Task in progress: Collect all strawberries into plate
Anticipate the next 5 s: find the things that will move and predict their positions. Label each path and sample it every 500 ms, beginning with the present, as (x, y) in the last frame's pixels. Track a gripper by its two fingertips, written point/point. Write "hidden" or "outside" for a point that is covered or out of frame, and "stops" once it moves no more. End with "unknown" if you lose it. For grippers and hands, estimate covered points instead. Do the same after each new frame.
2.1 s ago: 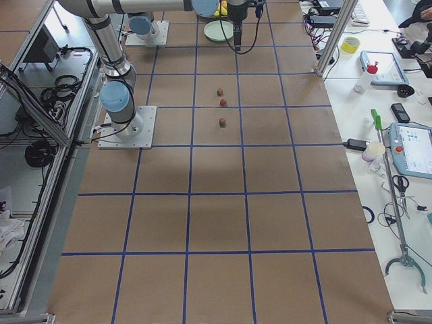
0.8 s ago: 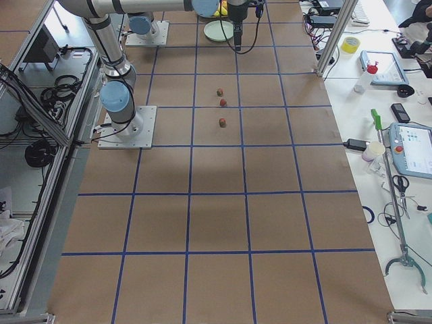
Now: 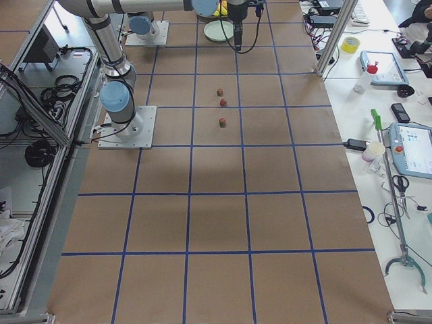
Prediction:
robot's right gripper: (239, 37)/(239, 50) (238, 37)/(238, 50) (238, 37)/(238, 50) (237, 37)/(238, 51) (237, 39)/(237, 52) (237, 41)/(237, 54) (240, 54)/(241, 66) (232, 74)/(233, 86) (224, 84)/(224, 96) (222, 85)/(222, 96) (221, 90)/(221, 95)

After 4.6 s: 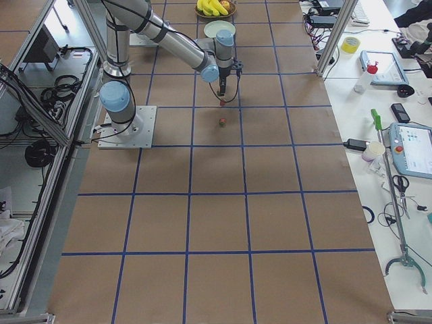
red strawberry: (220, 92) (222, 88) (224, 84) (226, 73) (225, 66) (223, 58) hidden hidden hidden hidden hidden
robot's right gripper: (222, 85)/(222, 96) (220, 90)/(220, 95) (225, 85)/(224, 90) (229, 67)/(228, 71) (227, 57)/(226, 61) (226, 54)/(224, 61) (231, 55)/(229, 66) (230, 77)/(229, 88) (222, 94)/(224, 104) (219, 98)/(221, 106) (220, 100)/(220, 103)

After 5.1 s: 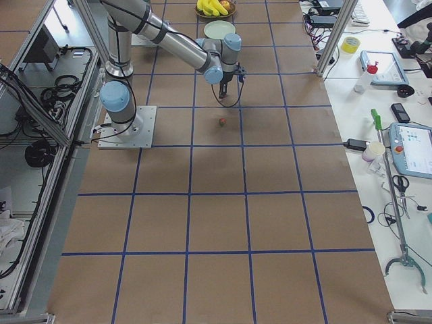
red strawberry: (223, 96) (224, 77) (225, 64) (225, 65) (225, 65) hidden hidden (225, 65) hidden hidden (225, 65)
red strawberry: (222, 122) (222, 122) (222, 122) (222, 122) (222, 122) (222, 122) (222, 122) (222, 122) (224, 120) (223, 106) (220, 76)
robot's right gripper: (221, 95)/(221, 99) (223, 71)/(221, 75) (224, 62)/(223, 66) (224, 60)/(223, 67) (232, 64)/(230, 76) (228, 97)/(228, 109) (224, 111)/(225, 124) (221, 116)/(222, 128) (221, 120)/(221, 126) (226, 103)/(226, 109) (221, 71)/(219, 76)

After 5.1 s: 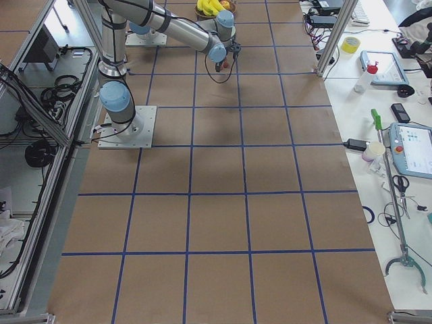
robot's left gripper: outside outside outside outside outside (226, 0)/(227, 8) (232, 20)/(231, 27) (229, 40)/(226, 47) (227, 50)/(224, 58) (228, 55)/(225, 62) (228, 58)/(225, 65)
robot's right gripper: (219, 67)/(218, 72) (216, 59)/(214, 64) (218, 56)/(216, 62) (221, 50)/(218, 61) (234, 46)/(232, 58) (239, 41)/(237, 54) (231, 31)/(232, 44) stops

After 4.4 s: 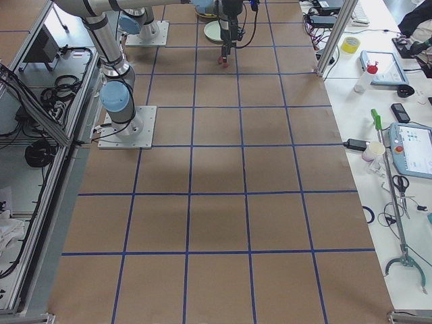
red strawberry: (225, 65) (227, 63) (228, 62) (229, 58) (229, 48) (229, 38) (225, 28) (225, 27) (225, 27) (225, 27) hidden
robot's left gripper: (228, 55)/(225, 62) (228, 58)/(225, 65) (227, 61)/(225, 65) (233, 58)/(232, 60) (241, 33)/(240, 36) (234, 16)/(233, 19) (225, 19)/(225, 21) (225, 18)/(224, 23) (229, 21)/(229, 27) (228, 33)/(230, 40) (224, 43)/(230, 49)

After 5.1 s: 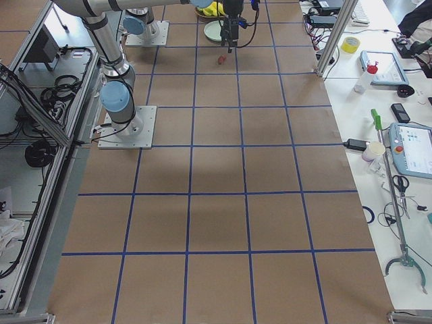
red strawberry: (223, 58) (223, 58) (223, 58) (227, 54) (227, 43) (225, 31) (225, 29) (226, 30) (227, 30) hidden hidden
robot's left gripper: (222, 46)/(229, 52) (218, 51)/(226, 58) (219, 55)/(224, 60) (222, 55)/(225, 57) (234, 33)/(236, 36) (229, 18)/(230, 22) (223, 22)/(224, 26) (223, 18)/(227, 27) (230, 21)/(234, 30) (230, 34)/(233, 42) (217, 47)/(222, 56)

